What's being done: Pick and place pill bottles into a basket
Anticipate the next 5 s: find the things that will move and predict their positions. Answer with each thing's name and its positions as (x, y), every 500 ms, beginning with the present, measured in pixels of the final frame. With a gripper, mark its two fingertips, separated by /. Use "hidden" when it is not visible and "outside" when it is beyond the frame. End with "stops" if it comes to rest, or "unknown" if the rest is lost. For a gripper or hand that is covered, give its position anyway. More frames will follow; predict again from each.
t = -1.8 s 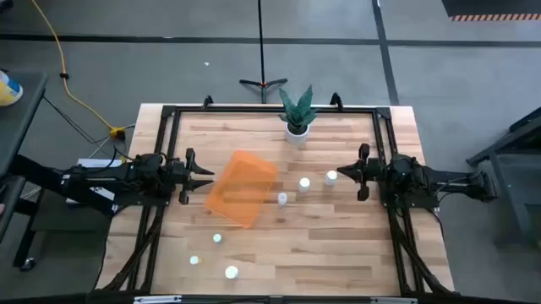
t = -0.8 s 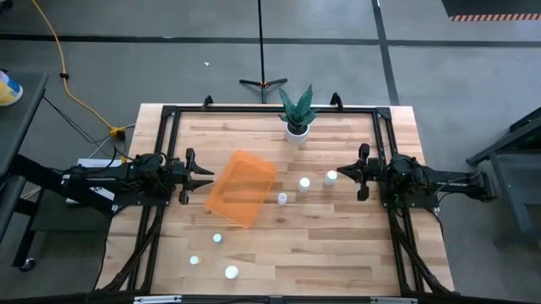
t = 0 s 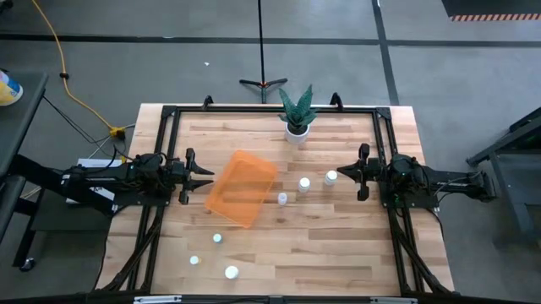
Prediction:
robot's right gripper: (337, 170)/(337, 170) (337, 170)/(337, 170) (337, 170)/(337, 170) (337, 170)/(337, 170) (337, 169)/(337, 169) (339, 161)/(339, 161) (336, 161)/(339, 151) (328, 168)/(331, 154) (329, 176)/(332, 164) (328, 181)/(330, 167) (328, 182)/(331, 169)

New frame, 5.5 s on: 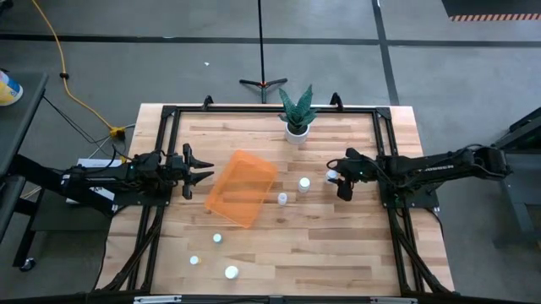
white pill bottle: (331, 177) (326, 170) (308, 161) (287, 162) (268, 169) stops
robot's right gripper: (328, 180)/(330, 170) (323, 174)/(324, 166) (309, 162)/(310, 154) (282, 167)/(282, 158) (266, 174)/(266, 165) (267, 173)/(266, 165) (268, 175)/(268, 167) (269, 177)/(268, 167) (281, 167)/(280, 156) (300, 185)/(298, 174) (303, 189)/(301, 177)

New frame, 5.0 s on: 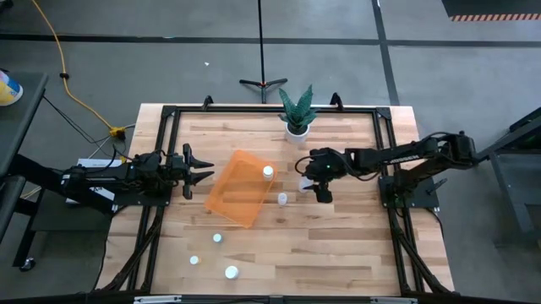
white pill bottle: (303, 185) (303, 184) (297, 177) (278, 172) (262, 181) stops
robot's right gripper: (303, 189)/(301, 177) (302, 188)/(301, 178) (295, 182)/(294, 174) (275, 172)/(273, 163) (262, 184)/(259, 175) (264, 186)/(261, 177) (265, 187)/(261, 176) (267, 189)/(263, 179) (273, 195)/(270, 189) (275, 195)/(275, 193) (288, 195)/(288, 192)

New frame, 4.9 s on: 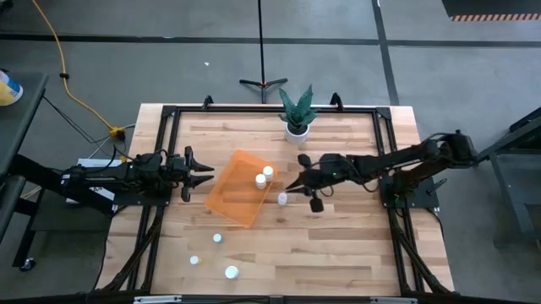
slim white pill bottle: (282, 199) (282, 199) (282, 199) (282, 199) (282, 199) (277, 198) (268, 195) (261, 193) (255, 193) (257, 195) (248, 189)
robot's right gripper: (286, 191)/(286, 190) (284, 204)/(281, 190) (282, 205)/(279, 191) (281, 204)/(280, 192) (281, 201)/(280, 194) (276, 201)/(275, 194) (270, 199)/(269, 192) (258, 195)/(256, 188) stops

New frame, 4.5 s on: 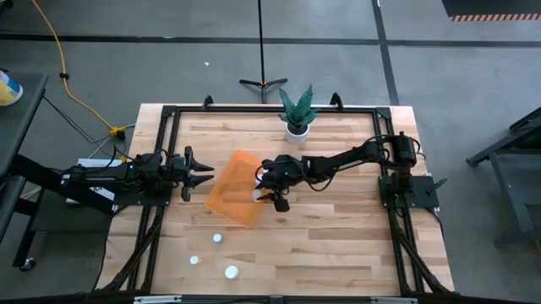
slim white pill bottle: (257, 195) (248, 189) (244, 187) stops
robot's left gripper: (214, 169)/(214, 177) (214, 169)/(214, 177) (214, 169)/(214, 177) (214, 169)/(214, 177) (214, 169)/(214, 177) (212, 164)/(212, 176) (209, 174)/(202, 192) (215, 187)/(207, 203) (224, 209)/(216, 225) (227, 233)/(220, 248) (221, 230)/(218, 245)
robot's right gripper: (257, 198)/(255, 190) (257, 196)/(255, 188) (286, 184)/(284, 177) (321, 175)/(321, 171) (331, 171)/(331, 167) (333, 170)/(333, 165) stops

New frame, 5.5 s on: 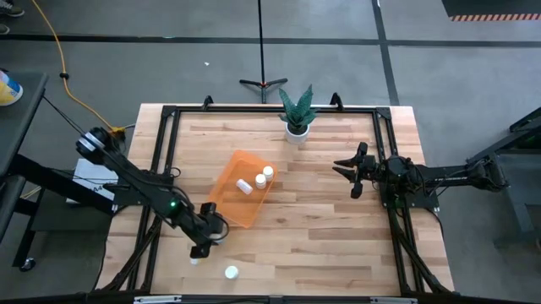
robot's left gripper: (220, 230)/(218, 245) (220, 231)/(218, 246) (220, 232)/(219, 244) (219, 237)/(218, 245) (222, 235)/(220, 243) (231, 210)/(230, 220) (228, 195)/(228, 203) (226, 192)/(227, 200) (226, 191)/(227, 202) (221, 188)/(222, 200) (200, 220)/(201, 232)

